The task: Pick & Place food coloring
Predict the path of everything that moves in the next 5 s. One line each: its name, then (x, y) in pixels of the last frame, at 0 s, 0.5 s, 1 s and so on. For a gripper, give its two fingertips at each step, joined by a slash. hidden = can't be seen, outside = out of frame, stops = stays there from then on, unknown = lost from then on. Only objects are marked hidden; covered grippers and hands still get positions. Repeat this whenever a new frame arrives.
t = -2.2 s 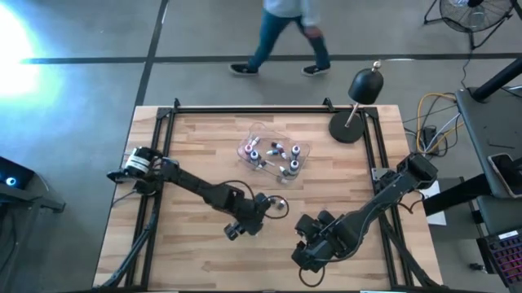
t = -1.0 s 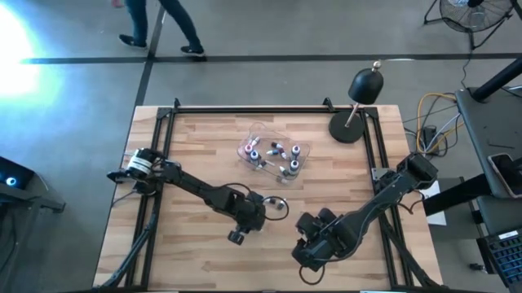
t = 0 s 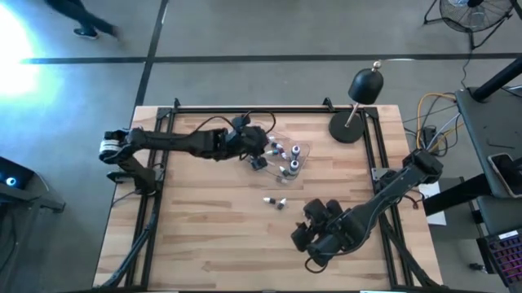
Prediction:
dark food coloring bottle with white cap: (281, 204) hidden hidden hidden hidden hidden hidden hidden hidden (285, 164) (286, 163)
robot's left gripper: (266, 136)/(268, 140) (246, 170)/(247, 179) (220, 182)/(222, 191) (205, 168)/(208, 177) (200, 168)/(202, 176) (201, 172)/(204, 180) (202, 172)/(204, 181) (204, 174)/(206, 182) (211, 186)/(213, 194) (246, 202)/(245, 211) (272, 195)/(271, 203)
robot's right gripper: (297, 223)/(307, 215) (292, 215)/(302, 210) (283, 198)/(293, 200) (278, 202)/(288, 205) (278, 203)/(289, 206) (286, 204)/(292, 206) (287, 206)/(290, 207) (279, 165)/(283, 166) (271, 154)/(282, 147) (304, 198)/(317, 192) (322, 192)/(334, 188)

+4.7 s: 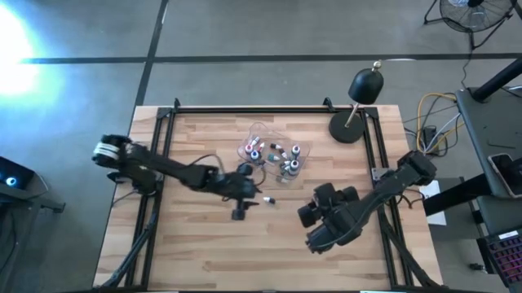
robot's left gripper: (260, 195)/(259, 203) (276, 195)/(275, 202) (270, 193)/(269, 200) (265, 194)/(266, 200) (265, 186)/(265, 187) (265, 187)/(265, 190) (264, 192)/(264, 198) (266, 193)/(266, 199) (265, 193)/(265, 193) (275, 141)/(276, 144) (263, 138)/(266, 148)
robot's right gripper: (313, 199)/(325, 194) (325, 189)/(338, 185) (330, 185)/(342, 181) (329, 185)/(341, 182) (328, 184)/(340, 181) (327, 184)/(339, 181) (327, 184)/(339, 181) (327, 185)/(339, 182) (328, 185)/(340, 182) (327, 185)/(339, 182) (324, 185)/(335, 180)

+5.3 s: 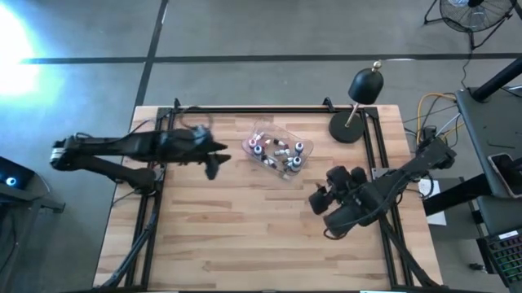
robot's left gripper: (229, 146)/(233, 153) (208, 163)/(207, 170) (195, 166)/(192, 171) (203, 179)/(199, 186) stops
robot's right gripper: (318, 184)/(329, 178) (324, 168)/(330, 162) (325, 177)/(325, 171) (335, 185)/(329, 175) (333, 188)/(329, 177) (334, 187)/(330, 176) (336, 185)/(331, 174) (337, 185)/(333, 174) (345, 205)/(338, 192) (336, 192)/(332, 180) (334, 194)/(330, 182)

